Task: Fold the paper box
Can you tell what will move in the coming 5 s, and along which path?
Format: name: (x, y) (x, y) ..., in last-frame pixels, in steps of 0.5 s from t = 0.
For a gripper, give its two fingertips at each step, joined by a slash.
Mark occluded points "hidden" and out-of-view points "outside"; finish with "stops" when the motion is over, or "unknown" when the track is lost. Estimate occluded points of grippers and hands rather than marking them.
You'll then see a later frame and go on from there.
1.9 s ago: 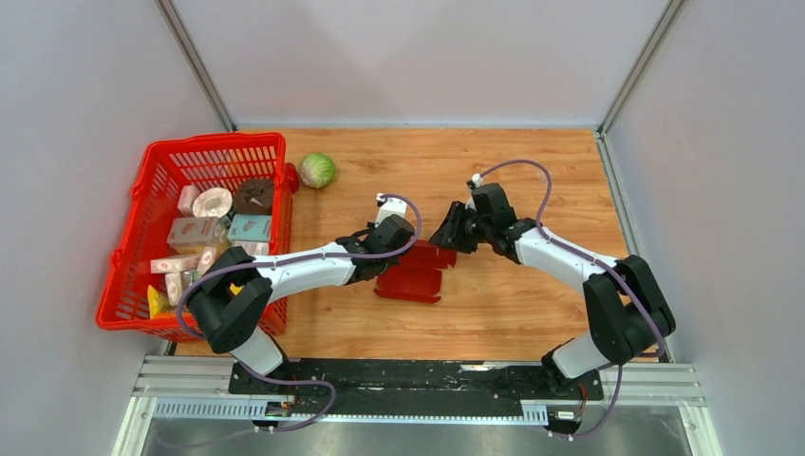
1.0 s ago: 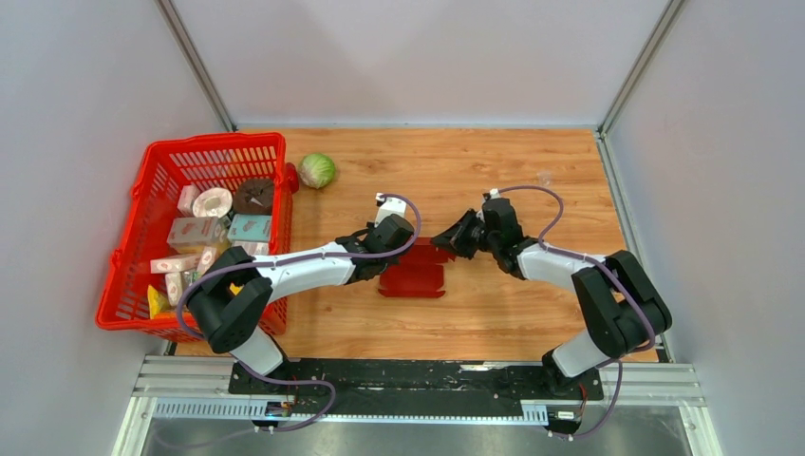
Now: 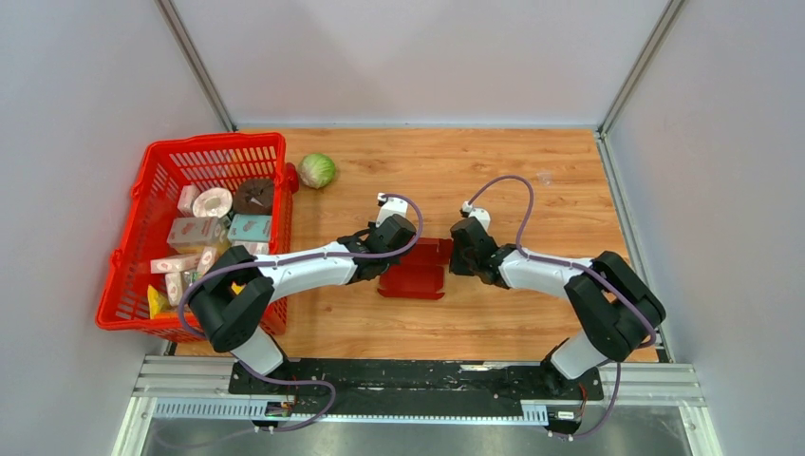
robot's right gripper: (452, 264)/(452, 264) (442, 260)/(442, 260) (438, 262)/(438, 262) (436, 262)/(436, 262) (434, 259)/(434, 259) (431, 261)/(431, 261) (434, 262)/(435, 262) (444, 266)/(451, 266) (452, 258)/(466, 255) (450, 255)/(450, 255) (440, 262)/(440, 262)

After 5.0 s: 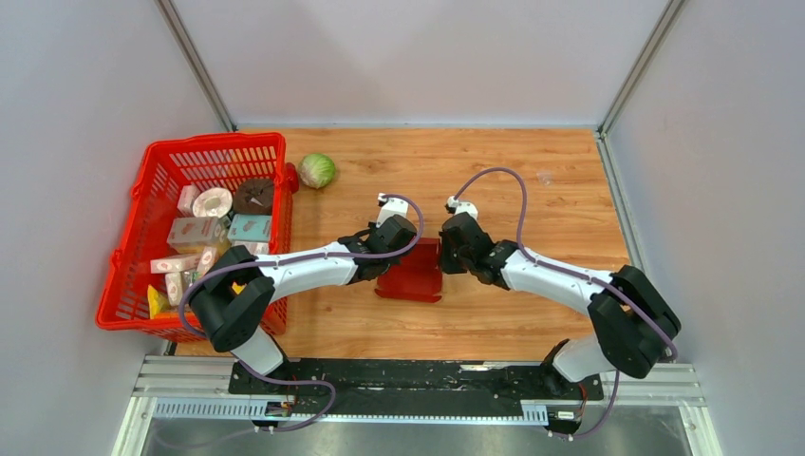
robot's left gripper: (388, 247)/(388, 247) (387, 247)/(387, 247) (389, 248)/(389, 248) (389, 248)/(389, 248) (389, 248)/(389, 248) (387, 248)/(387, 248) (386, 246)/(386, 246) (386, 241)/(386, 241) (391, 249)/(391, 249) (381, 250)/(394, 253) (380, 273)/(391, 276)
robot's right gripper: (439, 262)/(439, 262) (427, 262)/(434, 262) (455, 252)/(472, 252) (453, 257)/(465, 254) (433, 254)/(443, 250) (435, 246)/(437, 246) (436, 244)/(437, 244) (437, 246)/(439, 246) (423, 270)/(458, 263) (438, 286)/(465, 287) (433, 290)/(449, 294)

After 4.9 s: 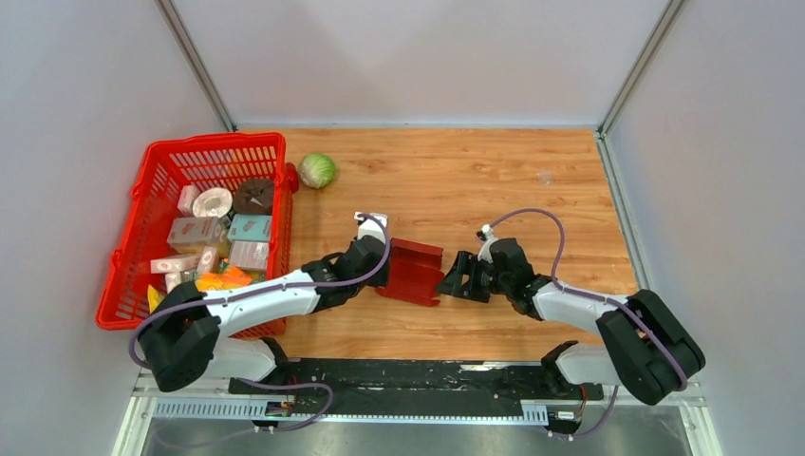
red paper box: (410, 271) (412, 272) (414, 272) (416, 274) (419, 276) (422, 276) (425, 276) (417, 254) (387, 254) (403, 303) (410, 293)
robot's left gripper: (377, 265)/(389, 267) (402, 279)/(405, 280) (404, 286)/(404, 286) (413, 293)/(425, 302) (429, 297)/(433, 314) (439, 310)/(440, 326) (435, 305)/(435, 305) (423, 281)/(423, 281) (394, 242)/(394, 242) (398, 273)/(398, 273) (395, 278)/(403, 255)
robot's right gripper: (434, 289)/(453, 293) (433, 285)/(444, 290) (429, 279)/(435, 284) (437, 280)/(437, 280) (447, 291)/(447, 291) (448, 293)/(448, 293) (452, 288)/(454, 291) (470, 251)/(494, 261) (455, 281)/(483, 274) (429, 307)/(454, 283) (422, 299)/(451, 276)

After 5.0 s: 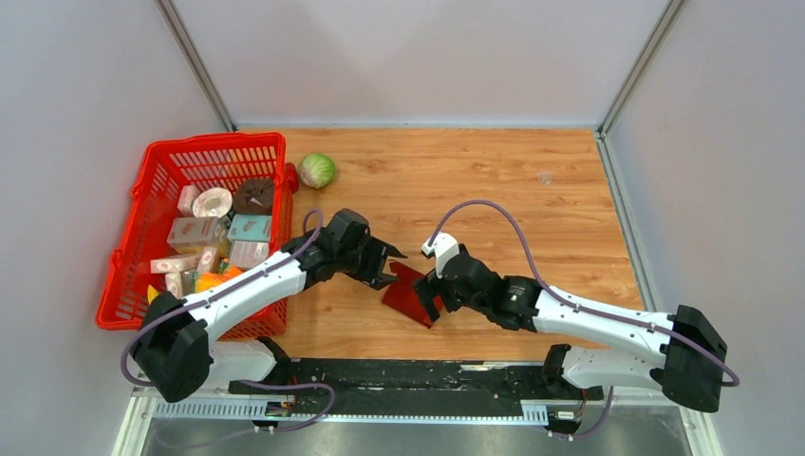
robot's left gripper: (397, 277)/(404, 257) (353, 268)/(366, 258) (368, 287)/(383, 287) (381, 279)/(395, 280) (389, 290)/(401, 291) (369, 282)/(384, 281) (362, 266)/(377, 267) (368, 264)/(382, 266) stops
robot's right gripper: (421, 300)/(450, 277) (437, 289)/(471, 277) (439, 319)/(447, 319) (434, 314)/(442, 315) (430, 299)/(446, 299) (442, 301)/(458, 300) (434, 292)/(445, 293) (438, 293)/(449, 292) (439, 297)/(447, 297) (439, 293)/(450, 292) (441, 289)/(448, 288)

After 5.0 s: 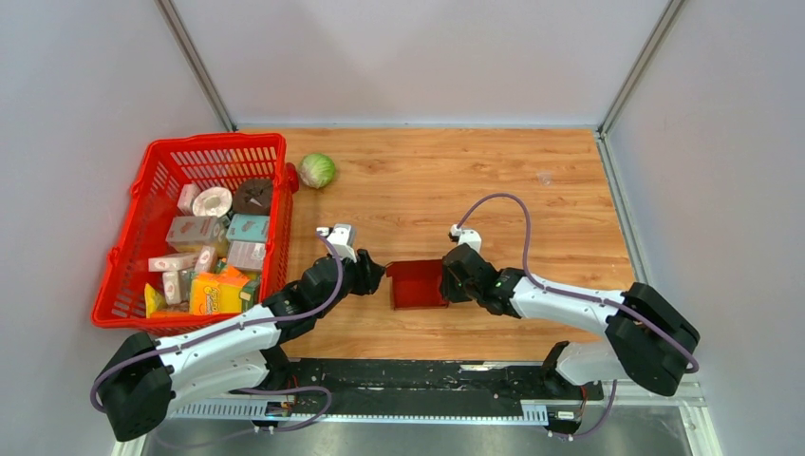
robot's left gripper: (370, 264)/(383, 266) (371, 265)/(383, 267) (371, 265)/(384, 267) (371, 266)/(384, 268) (374, 270)/(390, 275) stops
robot's right gripper: (441, 289)/(448, 288) (440, 285)/(440, 285) (437, 283)/(441, 282) (427, 276)/(451, 270) (511, 210)/(543, 227) (529, 146)/(560, 156) (540, 172)/(569, 180) (539, 175)/(558, 180) (539, 176)/(550, 179) (539, 182)/(546, 184) (526, 172)/(551, 180)

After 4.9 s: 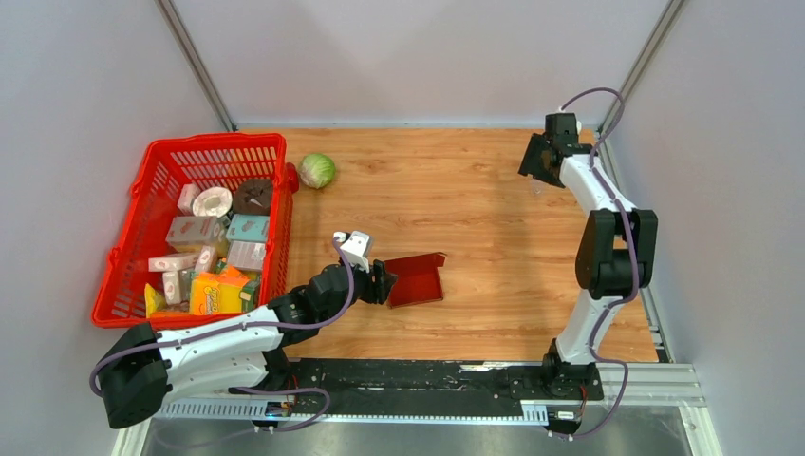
small clear plastic bag: (536, 186) (537, 188) (537, 188) (536, 188) (531, 192) (507, 207) (452, 255) (409, 292) stops
robot's right gripper: (528, 174)/(551, 182) (524, 187)/(550, 192) (530, 186)/(553, 191) (533, 188)/(543, 190) (532, 192)/(537, 193) (507, 200)/(513, 201) (441, 252)/(446, 249) (415, 295)/(420, 291) (413, 287)/(425, 277) (445, 268)/(464, 262) (439, 261)/(452, 256)

